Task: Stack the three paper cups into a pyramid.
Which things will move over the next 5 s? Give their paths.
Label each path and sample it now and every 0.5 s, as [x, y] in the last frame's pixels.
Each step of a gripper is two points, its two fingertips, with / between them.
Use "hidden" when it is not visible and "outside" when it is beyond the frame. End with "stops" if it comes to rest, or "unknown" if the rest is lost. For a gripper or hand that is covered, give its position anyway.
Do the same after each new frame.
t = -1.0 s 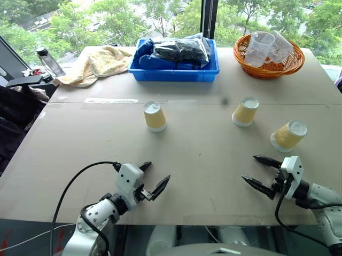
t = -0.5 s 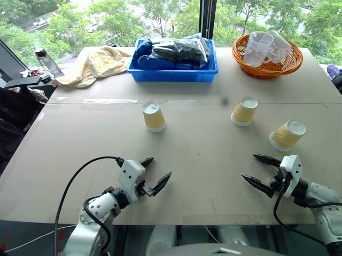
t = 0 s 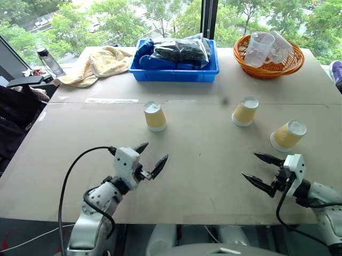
yellow paper cup: [155, 117] [155, 115] [155, 113] [177, 128] [193, 156] [193, 158] [191, 159] [189, 159] stops
yellow paper cup: [288, 136] [288, 136] [288, 136] [288, 136] [288, 136] [288, 136] [287, 135] [286, 134] [285, 133] [267, 143] [236, 160]
left gripper: [149, 142]/[168, 154] [141, 117]/[162, 122] [145, 108]/[169, 110] [170, 122]/[187, 129] [192, 143]/[204, 162] [186, 142]/[197, 164] [167, 130]/[173, 156] [148, 116]/[149, 146] [137, 117]/[138, 148] [135, 119]/[137, 149] [134, 120]/[135, 151]
right gripper: [254, 153]/[242, 173] [247, 133]/[234, 155] [252, 124]/[237, 146] [256, 129]/[242, 149] [264, 153]/[252, 175] [264, 149]/[253, 172] [285, 141]/[267, 158] [309, 130]/[285, 138] [300, 126]/[279, 131] [281, 133]/[264, 140] [248, 147]/[234, 160]

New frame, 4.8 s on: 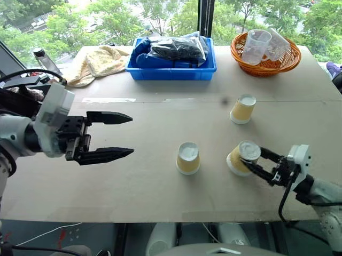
yellow paper cup: [243, 159] [227, 161] [211, 163] stops
yellow paper cup: [243, 109] [243, 109] [243, 109] [241, 108] [239, 107] [238, 107] [238, 105] [230, 106] [211, 128] [203, 143] [204, 144]
left gripper: [133, 119]/[134, 150] [135, 120]/[136, 151] [136, 121]/[137, 151] [133, 112]/[137, 140] [129, 100]/[137, 126] [127, 98]/[136, 124] [127, 99]/[137, 124] [129, 100]/[137, 126] [135, 110]/[139, 139] [140, 117]/[140, 147] [142, 121]/[143, 149]
right gripper: [255, 146]/[240, 159] [237, 148]/[224, 162] [219, 149]/[208, 166] [235, 124]/[220, 140] [256, 94]/[234, 105] [253, 89]/[232, 97] [248, 92]/[230, 99] [241, 92]/[224, 103] [220, 110]/[206, 129] [211, 123]/[197, 146] [218, 125]/[205, 150]

